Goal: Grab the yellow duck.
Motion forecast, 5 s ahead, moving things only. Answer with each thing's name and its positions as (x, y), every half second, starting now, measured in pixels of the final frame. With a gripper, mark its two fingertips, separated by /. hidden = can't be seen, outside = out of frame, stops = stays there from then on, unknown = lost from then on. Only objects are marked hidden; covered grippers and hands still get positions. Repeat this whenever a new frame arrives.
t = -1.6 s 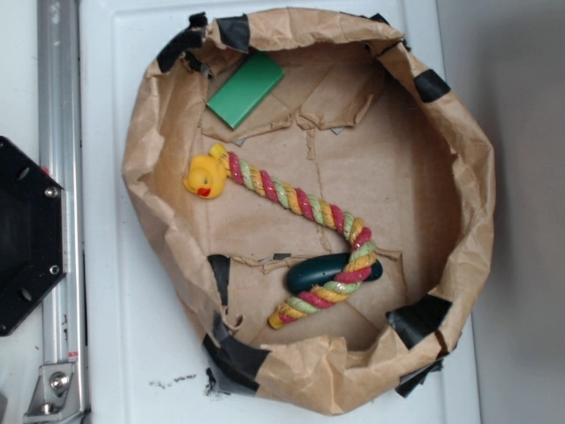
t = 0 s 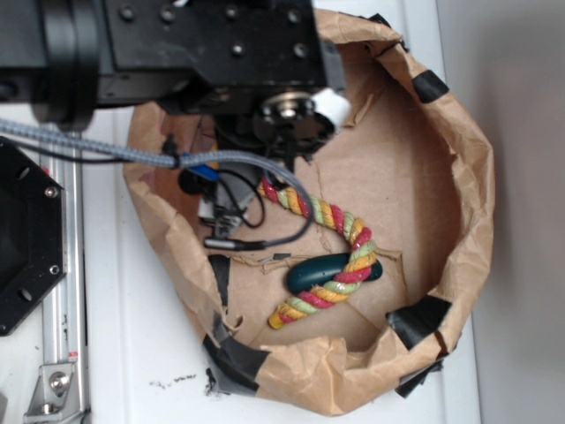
robot's right gripper: (252, 118)/(247, 203) (216, 78)/(214, 161) (216, 78)/(214, 161) (224, 83)/(227, 163) (228, 91)/(229, 177) (251, 91)/(248, 173) (243, 99)/(237, 179) (234, 99)/(227, 176) (229, 165)/(218, 238) (237, 176)/(225, 247) (237, 179)/(232, 224)

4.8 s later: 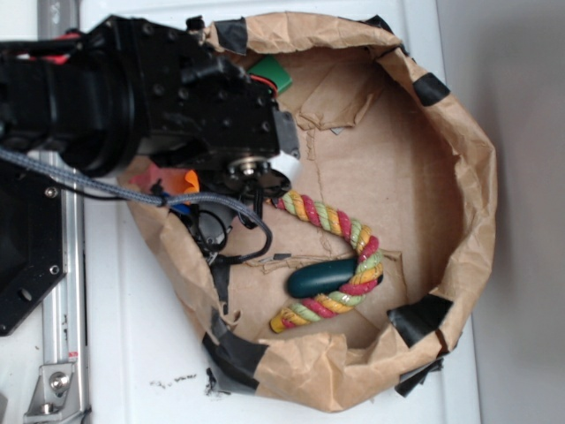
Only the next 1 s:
yellow rubber duck: (203, 179) (216, 160) (282, 123)
robot's right gripper: (237, 179)/(230, 230) (241, 166)/(237, 205) (316, 125)/(316, 169)

